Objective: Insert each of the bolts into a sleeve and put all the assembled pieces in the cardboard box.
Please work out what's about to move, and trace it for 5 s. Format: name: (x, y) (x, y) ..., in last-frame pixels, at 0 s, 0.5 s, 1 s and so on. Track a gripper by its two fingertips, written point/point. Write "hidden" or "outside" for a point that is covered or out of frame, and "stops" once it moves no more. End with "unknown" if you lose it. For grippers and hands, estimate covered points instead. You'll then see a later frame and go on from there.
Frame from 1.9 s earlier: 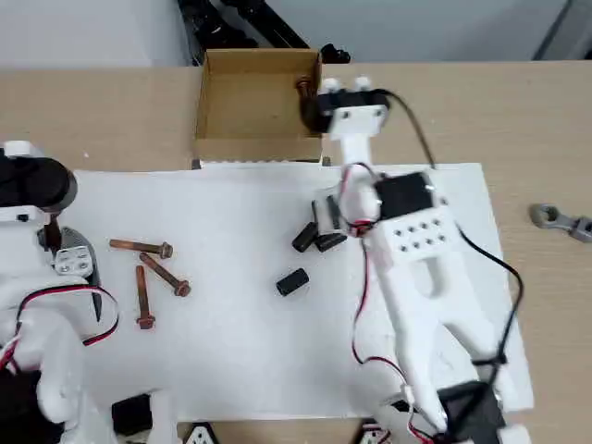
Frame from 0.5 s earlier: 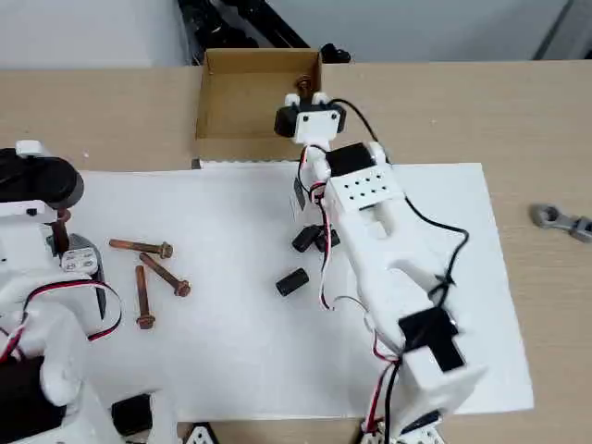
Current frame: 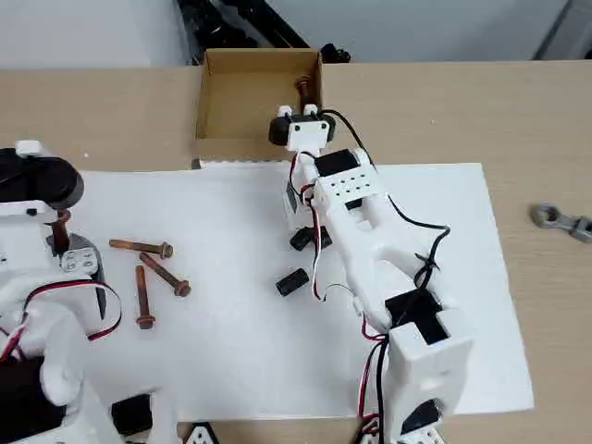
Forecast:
rusty flange bolt: (60, 234) (60, 234) (60, 234) (60, 234) (57, 229) (41, 206) (36, 181) (75, 150) (115, 118) (143, 138) (172, 157)
black cylindrical sleeve: hidden hidden hidden hidden hidden hidden hidden hidden (326, 199) (303, 221) (280, 243)
left gripper: (51, 239)/(70, 236) (51, 239)/(70, 236) (51, 239)/(70, 236) (51, 239)/(70, 236) (48, 232)/(67, 229) (33, 201)/(52, 196) (29, 171)/(48, 165) (69, 147)/(90, 140) (110, 123)/(132, 115) (138, 141)/(161, 133) (166, 159)/(190, 151)
right gripper: (295, 218)/(328, 207) (307, 213)/(339, 205) (310, 213)/(337, 207) (312, 213)/(335, 208) (320, 212)/(340, 207) (347, 203)/(369, 196) (363, 196)/(388, 187) (336, 196)/(361, 186) (310, 196)/(335, 184) (287, 220)/(311, 205) (264, 244)/(287, 226)

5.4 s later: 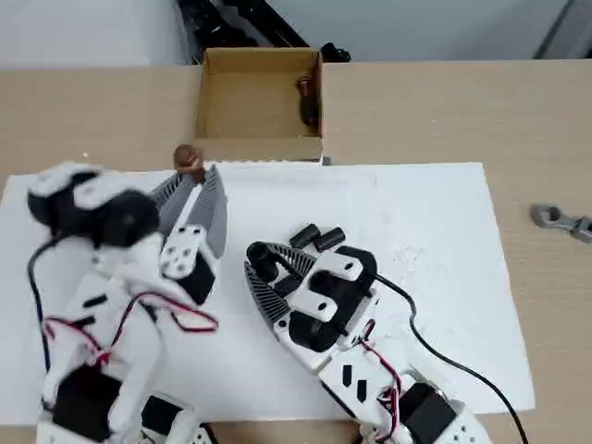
rusty flange bolt: (195, 172) (231, 169) (233, 176) (230, 169) (233, 171) (246, 171) (228, 171) (240, 182) (232, 186) (241, 197) (246, 201)
black cylindrical sleeve: (262, 261) (258, 260) (261, 255) (270, 245) (263, 251) (263, 253) (262, 253) (262, 254) (264, 252) stops
left gripper: (189, 173)/(214, 166) (224, 169)/(248, 167) (226, 176)/(249, 173) (223, 170)/(248, 167) (226, 172)/(251, 169) (240, 173)/(261, 171) (223, 174)/(245, 172) (233, 184)/(256, 184) (224, 187)/(250, 185) (233, 198)/(260, 197) (239, 203)/(265, 203)
right gripper: (246, 263)/(268, 243) (243, 263)/(258, 239) (246, 258)/(263, 235) (254, 246)/(276, 227) (248, 255)/(268, 232) (248, 256)/(268, 234) (245, 253)/(266, 234) (247, 256)/(266, 235) (248, 254)/(269, 233) stops

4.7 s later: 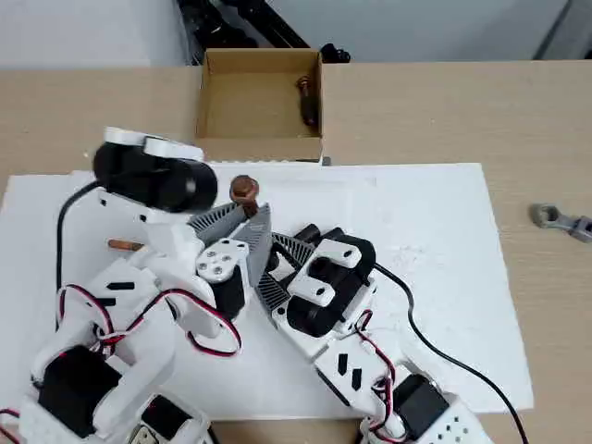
rusty flange bolt: (249, 203) (245, 201) (241, 199) (237, 197) (239, 200) (243, 203) (239, 202) (230, 198) (238, 200) (245, 203) (247, 206)
left gripper: (241, 204)/(267, 204) (237, 202)/(263, 201) (233, 200)/(259, 198) (229, 198)/(255, 196) (231, 201)/(257, 199) (236, 205)/(261, 204) (232, 203)/(257, 202) (223, 199)/(248, 197) (231, 201)/(256, 199) (237, 204)/(262, 203) (240, 207)/(265, 206)

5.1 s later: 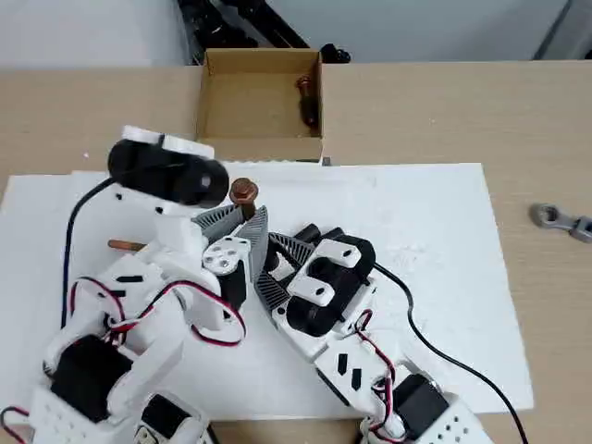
rusty flange bolt: (248, 206) (250, 211) (259, 237) (267, 265) hidden hidden (346, 197) hidden hidden hidden hidden
left gripper: (240, 207)/(265, 206) (240, 207)/(274, 208) (235, 205)/(282, 210) (201, 201)/(241, 205) (139, 198)/(159, 198) (117, 211)/(130, 210) (119, 211)/(131, 210) (120, 225)/(134, 225) (120, 240)/(134, 240) (119, 255)/(135, 254) (118, 267)/(136, 266)
right gripper: (250, 254)/(271, 232) (250, 255)/(271, 233) (250, 256)/(271, 233) (250, 246)/(271, 225) (254, 217)/(274, 203) (284, 226)/(303, 214) (324, 211)/(345, 202) (310, 147)/(330, 140) (296, 131)/(318, 123) (286, 129)/(311, 119) (283, 122)/(312, 112)

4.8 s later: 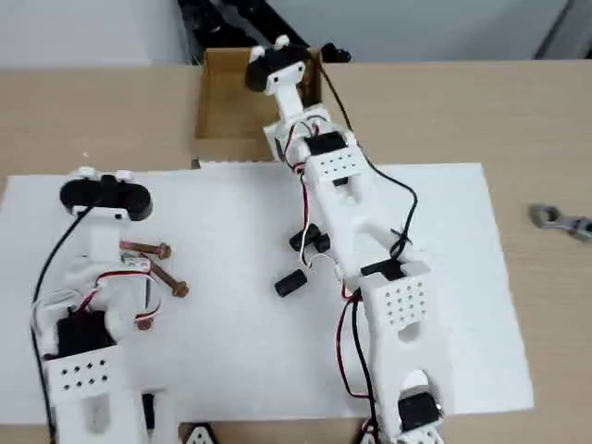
left gripper: (118, 264)/(135, 263) (118, 273)/(138, 272) (125, 241)/(142, 248) (129, 227)/(143, 244) (130, 229)/(140, 248) (136, 234)/(143, 255) (142, 235)/(148, 258) (146, 237)/(150, 256) (148, 236)/(151, 252) (121, 225)/(126, 241) (76, 208)/(84, 224)
right gripper: (279, 128)/(306, 117) (290, 114)/(321, 105) (356, 157)/(388, 150) (389, 234)/(418, 225) (408, 248)/(433, 241) (418, 247)/(440, 243) (416, 252)/(437, 248) (415, 253)/(436, 250) (415, 253)/(436, 250) (395, 255)/(416, 249) (360, 257)/(383, 248)

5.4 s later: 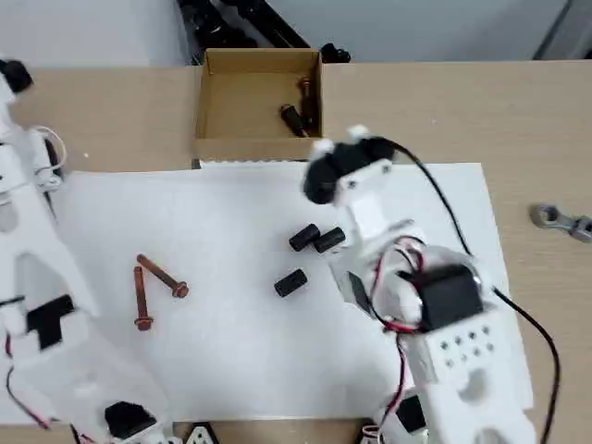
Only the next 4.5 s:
left gripper: (39, 195)/(50, 210) (31, 233)/(46, 238) (22, 270)/(43, 265) stops
right gripper: (333, 259)/(356, 247) (308, 277)/(326, 257) (284, 296)/(295, 267) (287, 302)/(293, 267) (298, 312)/(292, 268) (306, 317)/(285, 269) (295, 306)/(279, 265) (300, 304)/(285, 268) (302, 301)/(289, 272) (297, 296)/(289, 275)

